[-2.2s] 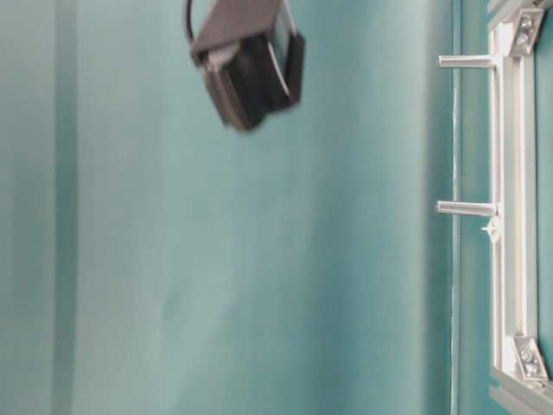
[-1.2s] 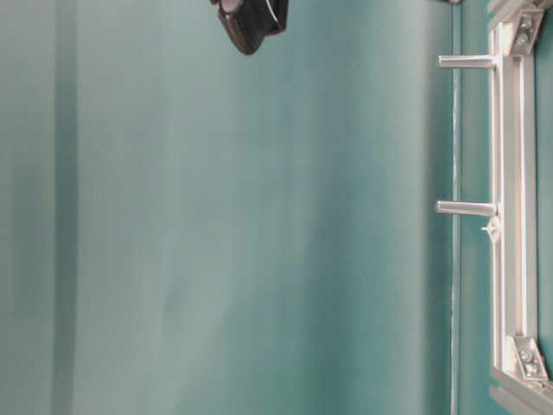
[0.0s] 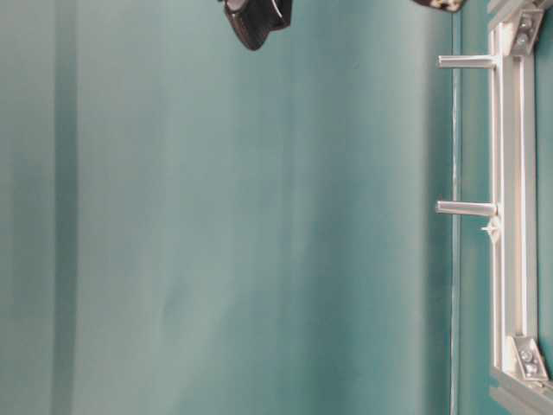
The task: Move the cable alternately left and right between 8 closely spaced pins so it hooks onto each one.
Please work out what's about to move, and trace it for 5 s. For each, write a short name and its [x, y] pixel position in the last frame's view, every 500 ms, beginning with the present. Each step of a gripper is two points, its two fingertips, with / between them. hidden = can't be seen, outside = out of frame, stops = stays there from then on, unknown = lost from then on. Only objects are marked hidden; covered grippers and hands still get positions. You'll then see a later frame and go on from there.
robot's right gripper: outside outside [545, 7]/outside [538, 79]/[539, 55] [549, 156]/[551, 131] outside outside outside outside outside outside

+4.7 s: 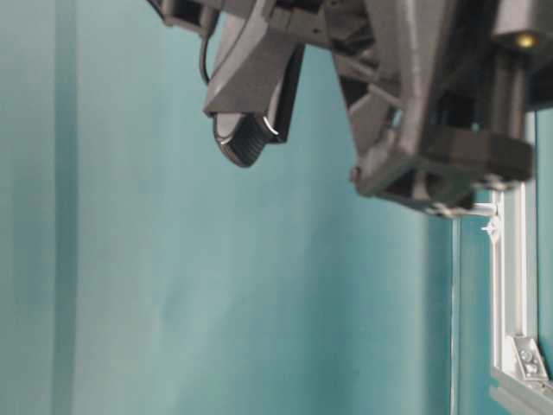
robot's right gripper: outside outside outside outside outside outside outside outside outside [538, 296]/[542, 268] [549, 338]/outside

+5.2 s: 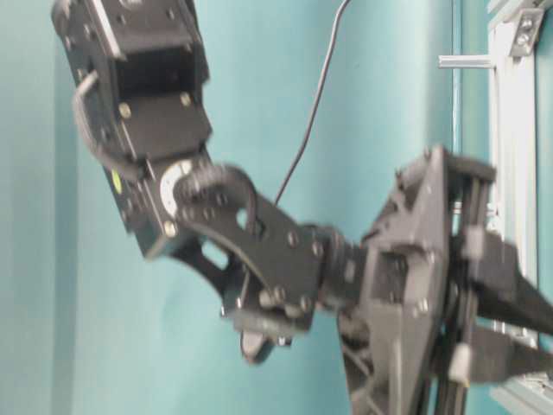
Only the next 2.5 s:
robot's right gripper: [551, 375]/outside [547, 407]/outside outside outside outside outside

